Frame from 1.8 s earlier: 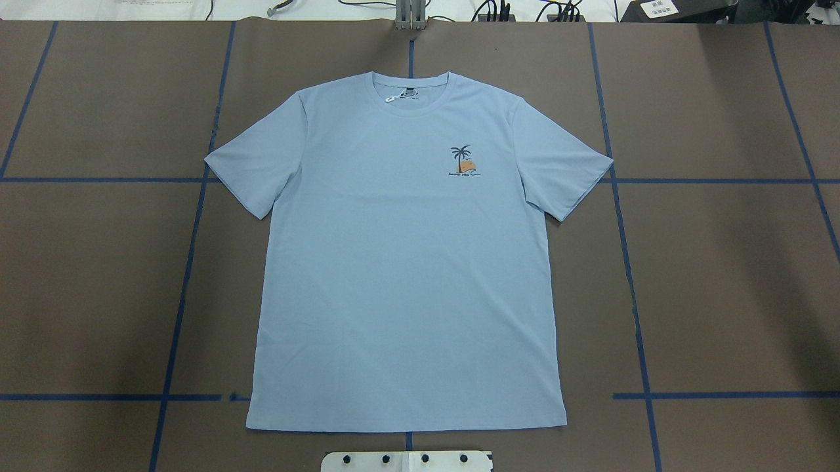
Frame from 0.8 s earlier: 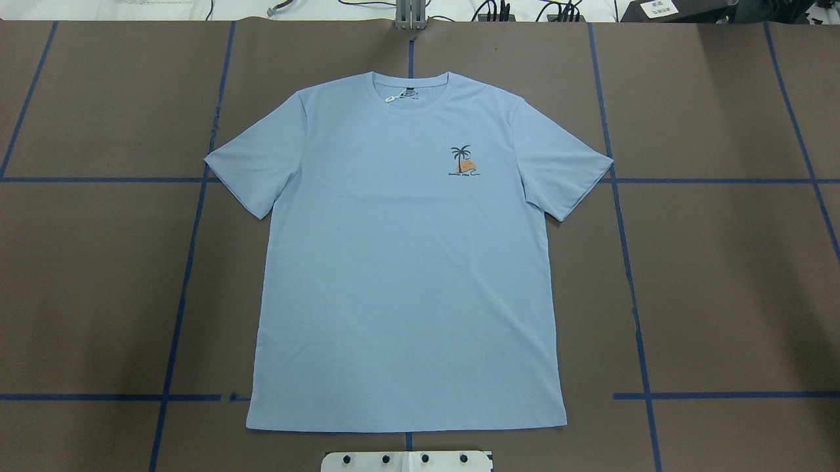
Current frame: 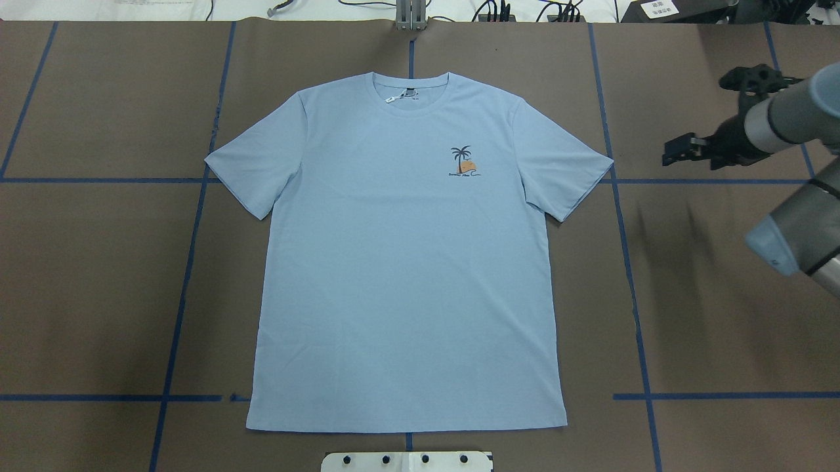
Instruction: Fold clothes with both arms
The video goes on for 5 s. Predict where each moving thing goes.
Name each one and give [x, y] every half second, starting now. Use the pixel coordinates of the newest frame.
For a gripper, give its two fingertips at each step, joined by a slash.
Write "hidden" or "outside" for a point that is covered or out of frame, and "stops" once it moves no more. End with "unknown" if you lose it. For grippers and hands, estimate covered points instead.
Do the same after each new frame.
robot's left gripper: outside outside outside outside outside outside outside outside outside outside [104, 126]/[144, 122]
robot's right gripper: [666, 162]/[711, 165] [602, 150]/[644, 157] [590, 149]/[628, 157] [589, 154]/[620, 160] [597, 160]/[605, 161] [568, 148]/[569, 149] [499, 130]/[500, 131] [463, 138]/[469, 139] [433, 132]/[468, 141] [450, 146]/[494, 156] [483, 148]/[529, 160]

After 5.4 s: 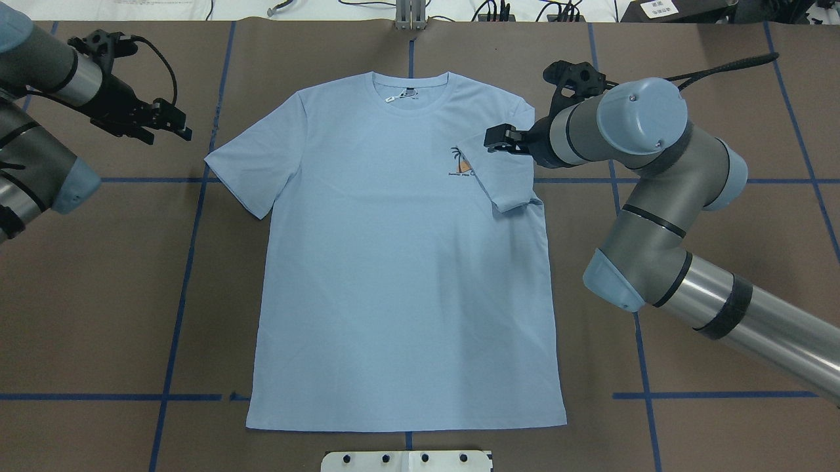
robot's left gripper: [154, 141]/[189, 138] [182, 158]/[216, 157] [192, 164]/[223, 163] [197, 164]/[226, 164] [202, 161]/[225, 161] [217, 158]/[222, 158] [246, 146]/[247, 146] [306, 152]/[307, 152] [329, 148]/[330, 148] [339, 150]/[351, 148] [331, 177]/[369, 164]
robot's right gripper: [491, 147]/[536, 159] [493, 147]/[538, 159] [496, 148]/[541, 160] [499, 148]/[544, 160] [502, 147]/[547, 159] [504, 148]/[549, 160] [506, 149]/[551, 161] [509, 151]/[554, 163] [509, 151]/[553, 163] [509, 152]/[553, 164] [495, 176]/[539, 191]

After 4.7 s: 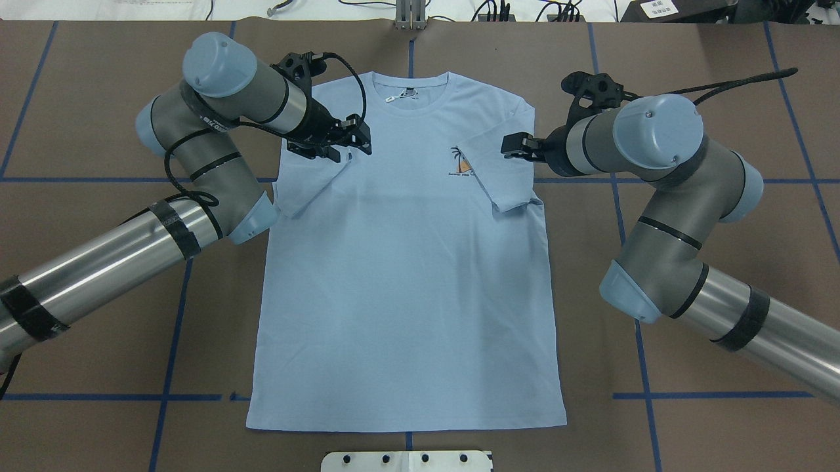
robot's left gripper: [342, 159]/[367, 153] [322, 190]/[359, 177] [282, 241]/[321, 225] [266, 280]/[305, 262] [266, 292]/[306, 276] [267, 292]/[307, 276] [268, 294]/[308, 276] [284, 343]/[326, 319] [260, 401]/[308, 379] [233, 427]/[281, 404] [234, 430]/[276, 411]
robot's right gripper: [507, 154]/[551, 166] [491, 207]/[535, 226] [490, 324]/[537, 346] [499, 390]/[546, 412] [531, 404]/[579, 425] [541, 410]/[576, 427] [557, 417]/[558, 417] [554, 416]/[555, 416] [555, 413]/[556, 413] stops

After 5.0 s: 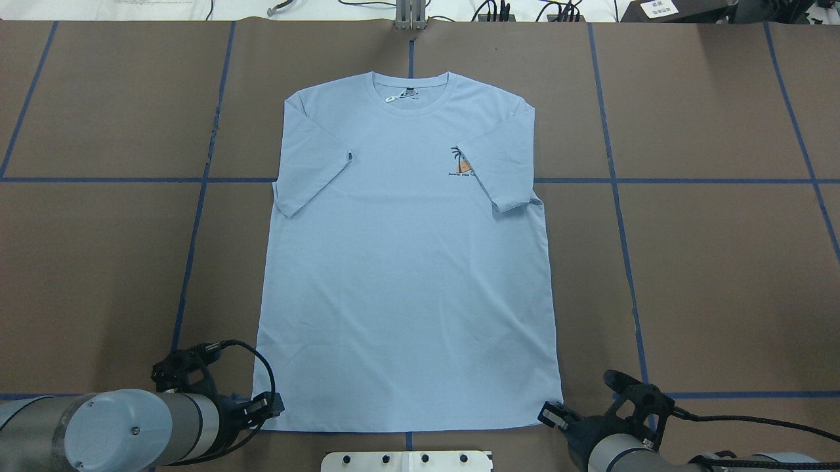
light blue T-shirt: [408, 257] [408, 257] [410, 260] [411, 263] [411, 252] [410, 216] [408, 191] [407, 177] [406, 172] stops
robot's left gripper: [234, 430]/[276, 410] [244, 428]/[270, 415] [260, 426]/[261, 425] [268, 434]/[268, 433] [261, 395]/[262, 395] [279, 285]/[280, 285] [270, 188]/[271, 188] [263, 144]/[263, 144] [268, 126]/[269, 126] [271, 121]/[272, 121] [272, 118]/[273, 118]
robot's right gripper: [556, 408]/[557, 409] [557, 408]/[558, 409] [557, 406]/[558, 407] [576, 408]/[577, 409] [569, 364]/[570, 365] [546, 256]/[547, 256] [540, 166]/[541, 166] [532, 121]/[532, 122] [523, 112]/[524, 112] [526, 105]/[527, 105] [522, 102]/[523, 103]

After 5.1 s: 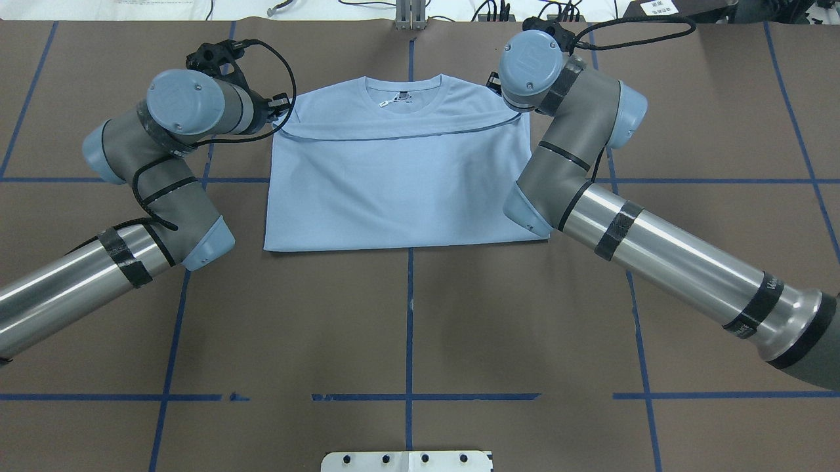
light blue T-shirt: [406, 165] [406, 165] [406, 165] [406, 165] [406, 165] [406, 166] [406, 167] [426, 200] [474, 286] [488, 313] [487, 313]
robot's left gripper: [271, 118]/[274, 117] [271, 117]/[291, 108] [289, 112]/[310, 99] [281, 116]/[310, 98] [280, 116]/[309, 98] [275, 118]/[304, 101] [274, 120]/[303, 103] [290, 128]/[326, 107] [304, 185]/[339, 154] [308, 227]/[342, 195] [306, 291]/[345, 264]
robot's right gripper: [518, 101]/[524, 104] [498, 115]/[519, 125] [511, 181]/[536, 194] [524, 214]/[548, 230] [524, 224]/[549, 240] [531, 227]/[546, 237] [538, 231]/[539, 232] [552, 288]/[552, 288] [578, 441]/[580, 442] outside [530, 366]/[581, 402]

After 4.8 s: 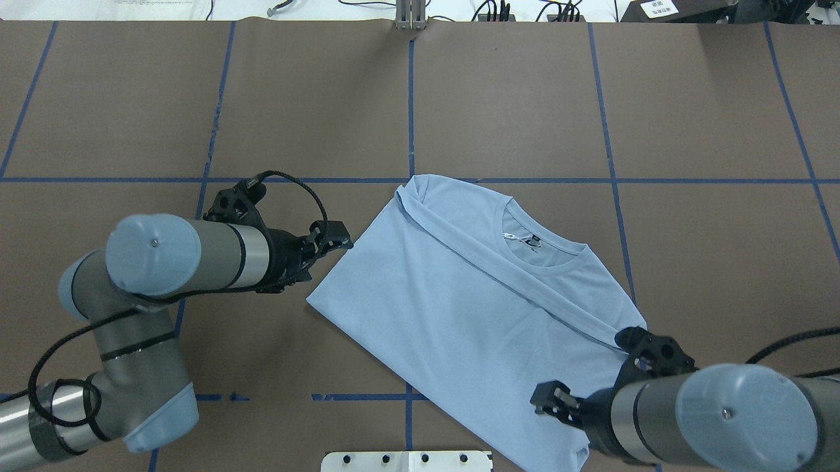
light blue T-shirt: [487, 313] [487, 313] [487, 313] [487, 313] [476, 310] [447, 288] [419, 254] [414, 238] [411, 227] stops
robot's left gripper: [311, 273]/[349, 245] [301, 307]/[338, 282] [302, 308]/[334, 287] [305, 307]/[331, 290] [310, 281]/[311, 280] [293, 208]/[294, 208] [308, 132]/[309, 132] [324, 104]/[324, 103] [326, 98]/[334, 95] [303, 121]/[318, 115] [298, 130]/[312, 125]
robot's right gripper: [541, 411]/[587, 440] [525, 333]/[573, 369] [523, 319]/[570, 355] [513, 298]/[559, 333] [513, 298]/[559, 333] [512, 297]/[558, 332] [513, 290]/[558, 325] [503, 284]/[548, 319] [468, 281]/[514, 313] [436, 295]/[486, 315] [438, 327]/[487, 313]

